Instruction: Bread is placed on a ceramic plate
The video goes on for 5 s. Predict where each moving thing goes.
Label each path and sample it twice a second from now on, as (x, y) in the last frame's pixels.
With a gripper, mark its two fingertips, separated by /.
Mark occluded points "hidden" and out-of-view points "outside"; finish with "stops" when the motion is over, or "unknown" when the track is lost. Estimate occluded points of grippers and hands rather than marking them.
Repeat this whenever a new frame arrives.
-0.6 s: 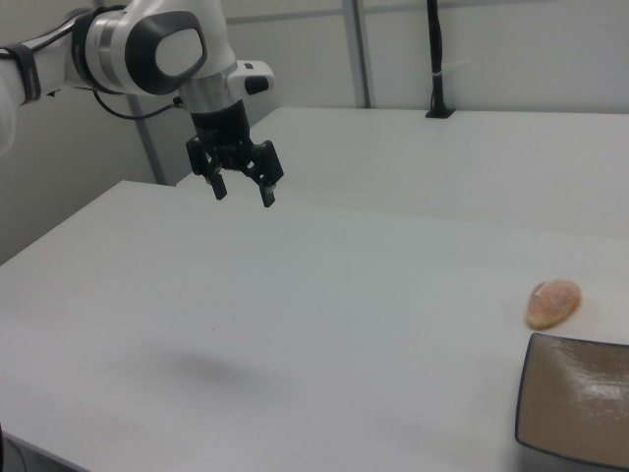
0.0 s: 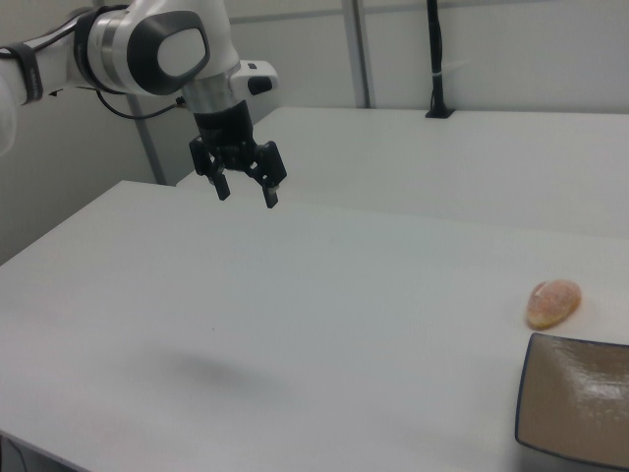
gripper: (272, 205)/(228, 198) (288, 195)/(245, 189) (377, 203)/(335, 195) (476, 225)/(433, 214) (542, 249)/(498, 237) (555, 280)/(512, 267) (558, 288)/(515, 276) (563, 293)/(521, 281) (568, 288)/(526, 277) (570, 294)/(527, 282) (563, 298)/(540, 291)

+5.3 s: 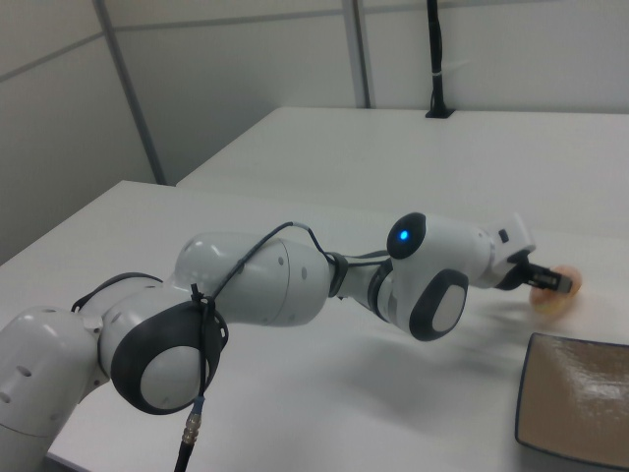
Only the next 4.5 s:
oval bread roll: (555, 290) (568, 312) (580, 333) (584, 367) (586, 387) (588, 394) stops
gripper: (567, 289)/(544, 282) (592, 259)/(567, 252) (601, 313)/(572, 307) (610, 366)/(577, 358) (613, 373)/(556, 358) (593, 363)/(535, 347) (484, 308)/(429, 288) (374, 260)/(331, 237) (308, 228)/(269, 214) (273, 220)/(234, 212)

